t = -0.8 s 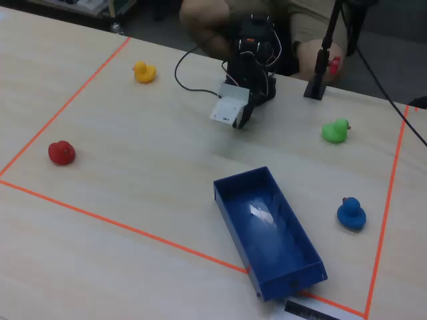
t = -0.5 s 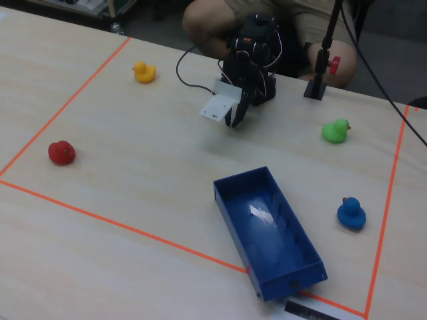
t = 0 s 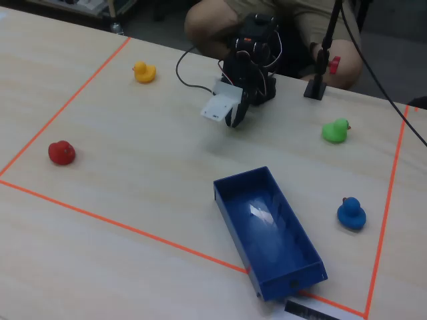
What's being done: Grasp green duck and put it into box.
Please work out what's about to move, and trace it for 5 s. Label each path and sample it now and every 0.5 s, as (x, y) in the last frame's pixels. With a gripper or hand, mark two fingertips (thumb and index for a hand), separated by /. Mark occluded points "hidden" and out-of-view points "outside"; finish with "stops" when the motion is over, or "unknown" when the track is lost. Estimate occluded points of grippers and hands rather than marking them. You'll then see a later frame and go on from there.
green rubber duck: (336, 131) (336, 131) (336, 131) (336, 131) (336, 131) (336, 131) (336, 131) (336, 131) (336, 131) (328, 137) (290, 165)
black robot gripper: (229, 126)/(234, 127) (227, 125)/(232, 127) (248, 113)/(259, 114) (268, 101)/(287, 101) (289, 89)/(315, 88) (328, 111)/(362, 105) (328, 121)/(357, 119) (329, 127)/(354, 125) (331, 129)/(350, 127) (326, 135)/(339, 135) (290, 160)/(301, 162)

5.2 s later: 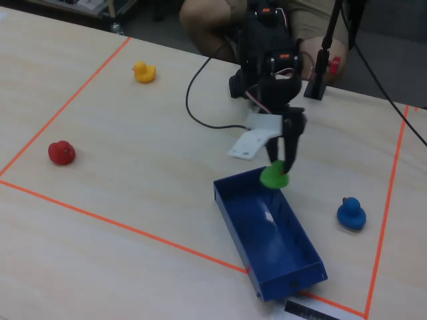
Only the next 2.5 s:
green rubber duck: (274, 176) (249, 196) (254, 230) (250, 234) stops
black robot gripper: (276, 169)/(286, 173) (250, 180)/(265, 185) (256, 166)/(282, 168) (242, 114)/(249, 113) (239, 124)/(245, 124) (238, 129)/(243, 131)
human hand: outside outside outside (293, 21)/(296, 36) (298, 18)/(302, 31) (301, 16)/(305, 29)

